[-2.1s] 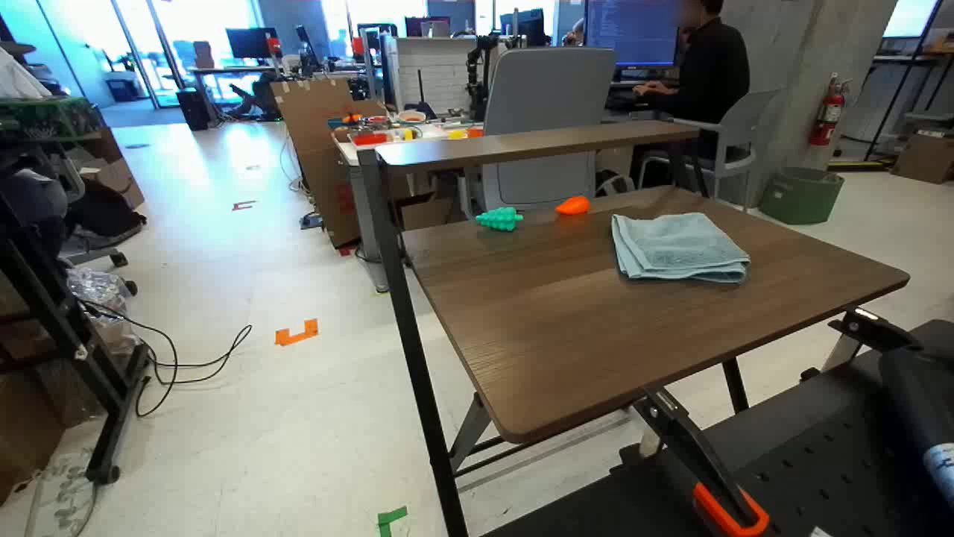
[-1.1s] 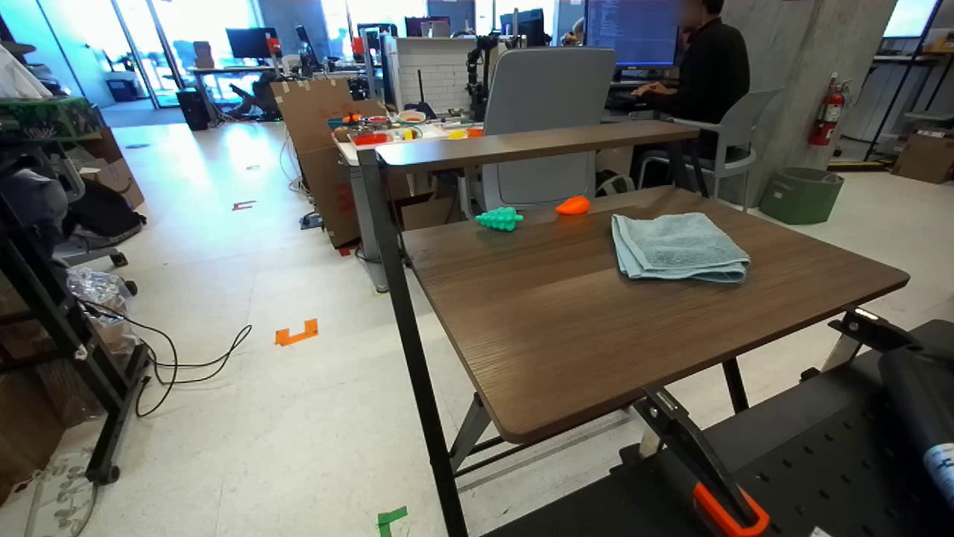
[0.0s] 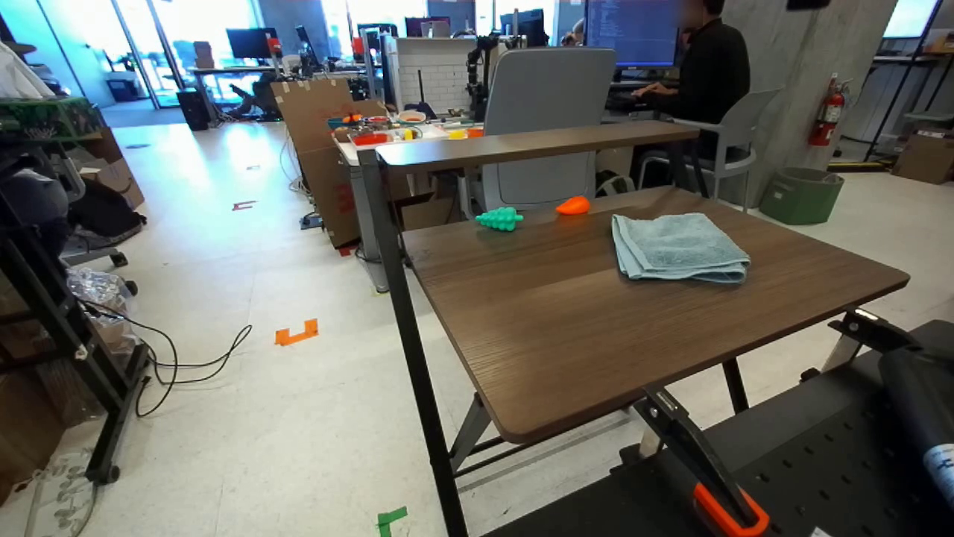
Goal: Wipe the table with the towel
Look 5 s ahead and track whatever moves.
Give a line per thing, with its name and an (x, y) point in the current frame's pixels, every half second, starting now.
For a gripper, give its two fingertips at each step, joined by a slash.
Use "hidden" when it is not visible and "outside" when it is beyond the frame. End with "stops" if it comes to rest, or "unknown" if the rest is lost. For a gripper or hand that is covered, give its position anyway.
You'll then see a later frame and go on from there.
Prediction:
gripper: outside/(815, 10) outside/(877, 182) outside/(870, 204) outside/(870, 204) outside/(851, 193) (869, 207)/(778, 190) (836, 203)/(752, 185) (799, 207)/(723, 204) (777, 210)/(703, 205) (726, 217)/(662, 210) (722, 229)/(658, 222)

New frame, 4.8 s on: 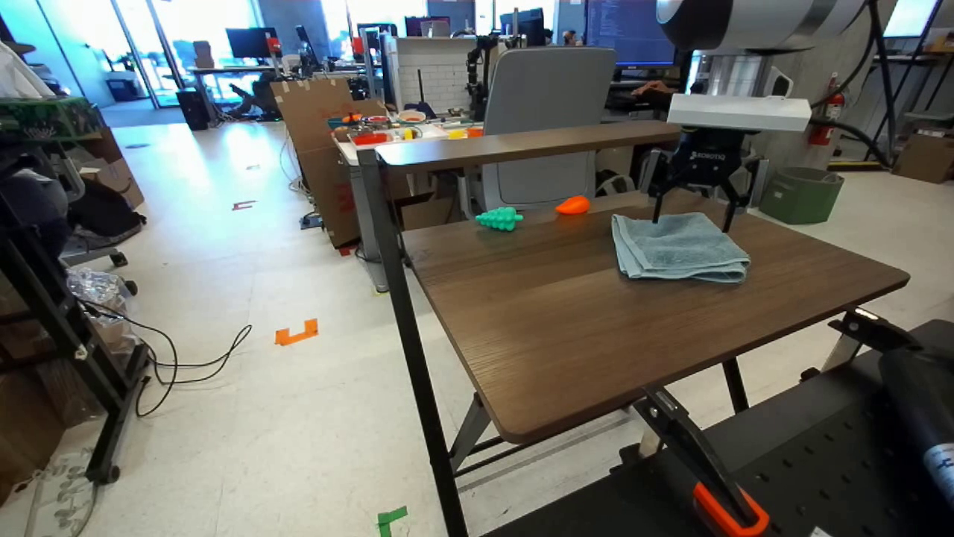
light blue towel: (678, 248) (678, 247) (678, 243) (690, 237) (699, 230) (703, 225) (707, 219) (750, 244) (793, 270) (723, 265) (663, 254)
gripper: (722, 230)/(659, 222) (714, 235)/(652, 228) (706, 248)/(649, 241) (711, 249)/(655, 242) (737, 242)/(693, 232) (720, 234)/(688, 219) (735, 234)/(689, 225) (804, 233)/(741, 233) (825, 267)/(757, 279) (743, 278)/(677, 288) (692, 261)/(634, 258)

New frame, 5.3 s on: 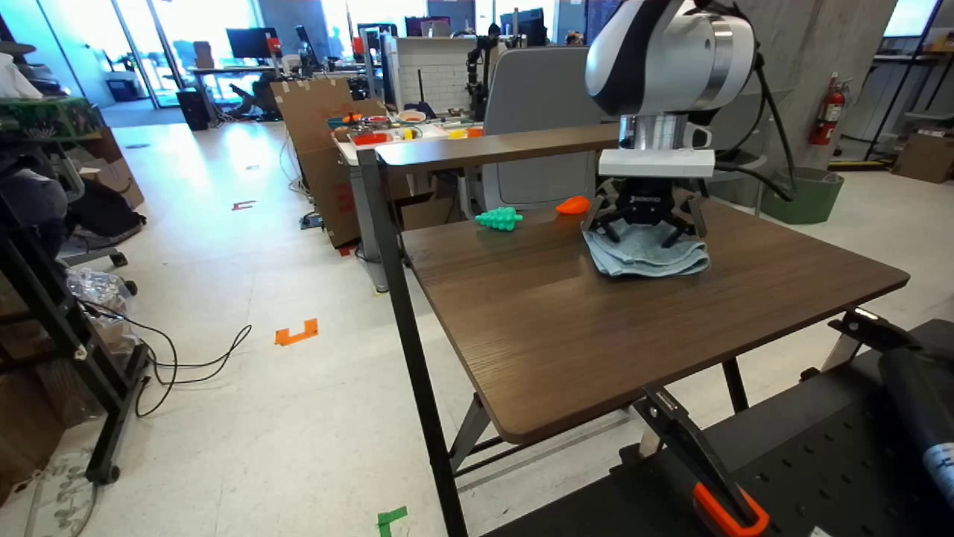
light blue towel: (644, 248) (673, 266) (702, 285) (693, 305) (659, 327) (619, 324) (575, 304) (570, 293) (503, 288) (475, 280) (540, 262)
gripper: (669, 263)/(613, 259) (623, 270)/(567, 266) (688, 281)/(629, 286) (754, 302)/(694, 317) (693, 323)/(628, 341) (635, 337)/(566, 354) (604, 304)/(539, 306) (610, 297)/(546, 295) (540, 297)/(480, 286) (484, 287)/(425, 271) (574, 274)/(522, 259)

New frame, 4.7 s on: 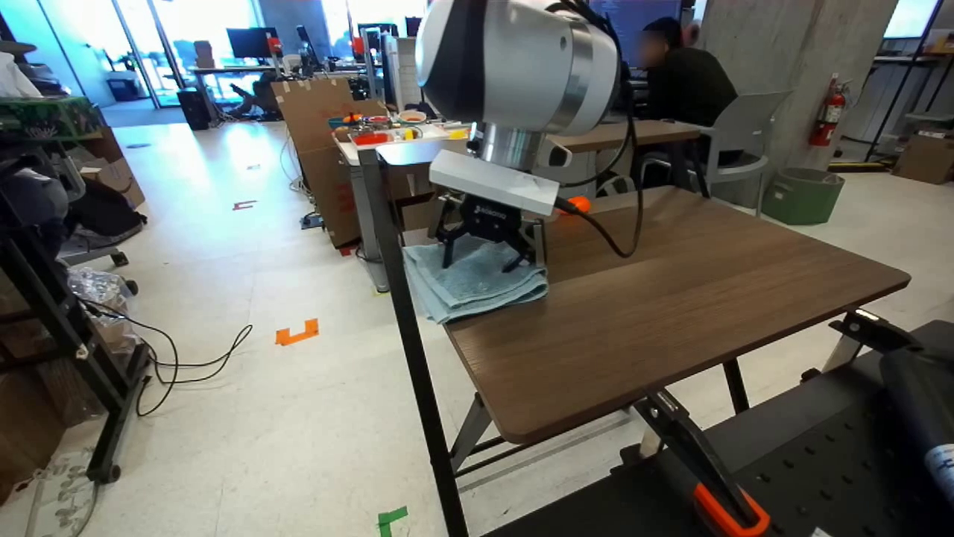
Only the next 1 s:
light blue towel: (474, 276) (573, 255) (631, 262)
gripper: (506, 283)/(449, 267) (601, 270)/(550, 256) (666, 269)/(606, 260)

